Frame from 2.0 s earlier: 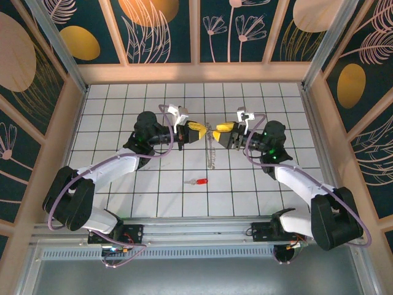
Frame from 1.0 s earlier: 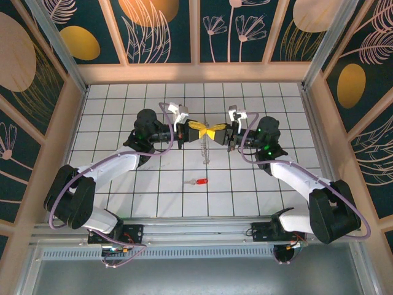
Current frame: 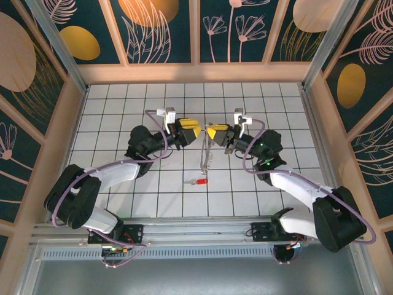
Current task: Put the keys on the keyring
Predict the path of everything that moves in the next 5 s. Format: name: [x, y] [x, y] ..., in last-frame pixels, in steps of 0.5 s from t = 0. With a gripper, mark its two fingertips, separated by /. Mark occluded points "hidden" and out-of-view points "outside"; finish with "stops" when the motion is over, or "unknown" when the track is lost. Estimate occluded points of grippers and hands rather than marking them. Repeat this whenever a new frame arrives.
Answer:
large metal keyring: [206, 149] [208, 145] [207, 142] [202, 141] [202, 142] [206, 143] [209, 143] stops
robot's left gripper: [198, 122]/[201, 127] [196, 123]/[197, 127] [199, 123]/[199, 127] [201, 122]/[202, 126] [202, 123]/[202, 125] [202, 124]/[202, 124] [209, 123]/[209, 123] [212, 126]/[212, 126] stops
robot's right gripper: [209, 128]/[209, 128] [211, 123]/[211, 123] [208, 125]/[208, 125] [207, 125]/[207, 125] [204, 127]/[204, 127] [204, 127]/[206, 124] [218, 122]/[221, 118] [216, 129]/[218, 125] [216, 132]/[218, 129] stops

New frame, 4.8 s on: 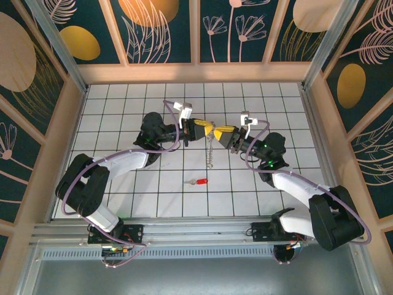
robot's left gripper: [212, 127]/[212, 127] [212, 126]/[212, 126] [212, 126]/[212, 126] [212, 126]/[212, 126] [212, 125]/[212, 125] [203, 119]/[205, 123] [204, 121]/[205, 123] [207, 124]/[207, 126] [209, 124]/[209, 126] stops

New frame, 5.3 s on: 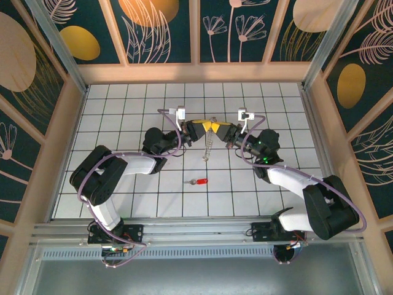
large metal keyring: [209, 139] [214, 142] [210, 137] [206, 132] [201, 131] [197, 135] [178, 135] stops
robot's left gripper: [211, 123]/[211, 123] [212, 125]/[212, 125] [211, 117]/[211, 117] [208, 114]/[208, 114] [202, 111]/[202, 112] [192, 121]/[192, 121] [173, 119]/[173, 119] [171, 120]/[171, 120] [171, 120]/[172, 120] stops
robot's right gripper: [213, 124]/[213, 124] [226, 118]/[230, 116] [234, 131]/[240, 132] [233, 142]/[239, 143] [227, 145]/[234, 146] [212, 156]/[220, 156] [198, 176]/[207, 172] [195, 184]/[204, 177] [195, 178]/[203, 173] [204, 168]/[213, 164] [200, 171]/[207, 168]

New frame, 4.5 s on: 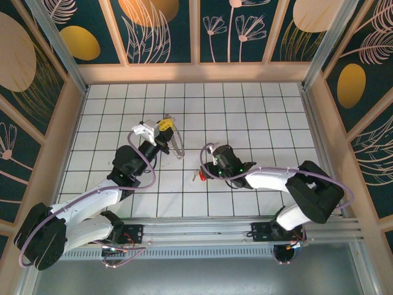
large metal keyring: [174, 136] [177, 136] [180, 136] [180, 137] [180, 137] [181, 138] [181, 138] [181, 139] [182, 138] [182, 139] [186, 141]
key with red tag: [200, 175] [199, 175] [199, 175] [203, 173] [208, 171] [209, 174] [211, 176] [211, 176] [211, 176] [212, 174] [218, 158]
robot's left gripper: [171, 121]/[172, 121] [174, 122]/[174, 122] [174, 122]/[174, 122] [174, 122]/[174, 122] [174, 122]/[174, 122] [176, 123]/[176, 123] [177, 124]/[178, 124] stops
robot's right gripper: [204, 167]/[213, 164] [200, 171]/[207, 168] [198, 173]/[204, 170] [197, 171]/[201, 169] [210, 165]/[210, 165] [211, 171]/[215, 171] [213, 167]/[218, 166] [213, 170]/[218, 170] [213, 171]/[216, 170] [213, 170]/[213, 170] [222, 147]/[222, 147]

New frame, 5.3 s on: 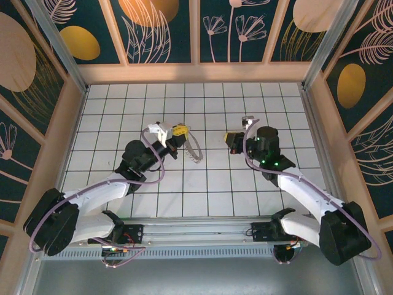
large metal keyring: [192, 144] [200, 147] [203, 147] [205, 146] [206, 146] [207, 146] [207, 147] [206, 147] [207, 149] stops
key with red tag: [225, 141] [219, 138] [219, 136] [214, 138] [210, 137] [209, 136] [209, 135] [209, 135] [210, 138] [211, 141] [212, 143]
robot's left gripper: [187, 128]/[187, 128] [200, 132]/[200, 132] [204, 133]/[204, 133] [204, 131]/[204, 131] [205, 130]/[205, 130] [206, 132]/[206, 132] stops
robot's right gripper: [226, 134]/[226, 134] [221, 132]/[222, 132] [224, 129]/[224, 129] [217, 132]/[217, 132] [212, 132]/[212, 132] [210, 130]/[211, 130] [210, 129]/[210, 129] [212, 128]/[212, 128] [212, 132]/[212, 132] [215, 135]/[215, 135] [214, 139]/[214, 139]

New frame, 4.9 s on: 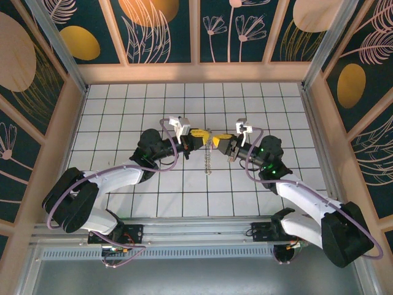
large metal keyring: [208, 151] [208, 149] [208, 147] [208, 145] [208, 142] [208, 140] stops
key with red tag: [212, 143] [212, 142] [211, 142] [211, 139] [211, 135] [211, 133] [210, 133] [209, 134] [210, 132] [210, 131] [210, 129]
robot's left gripper: [208, 134]/[208, 134] [208, 133]/[208, 133] [208, 131]/[208, 131] [208, 128]/[208, 128] [207, 124]/[207, 124] [207, 123]/[207, 123] [207, 122]/[207, 122] [207, 122]/[207, 122] [207, 122]/[207, 122] stops
robot's right gripper: [214, 138]/[214, 138] [213, 139]/[213, 139] [220, 139]/[223, 137] [223, 133]/[226, 131] [222, 129]/[225, 127] [217, 126]/[219, 125] [213, 128]/[213, 128] [211, 131]/[211, 131] [221, 126]/[223, 124] [216, 124]/[219, 122] [211, 124]/[213, 123]

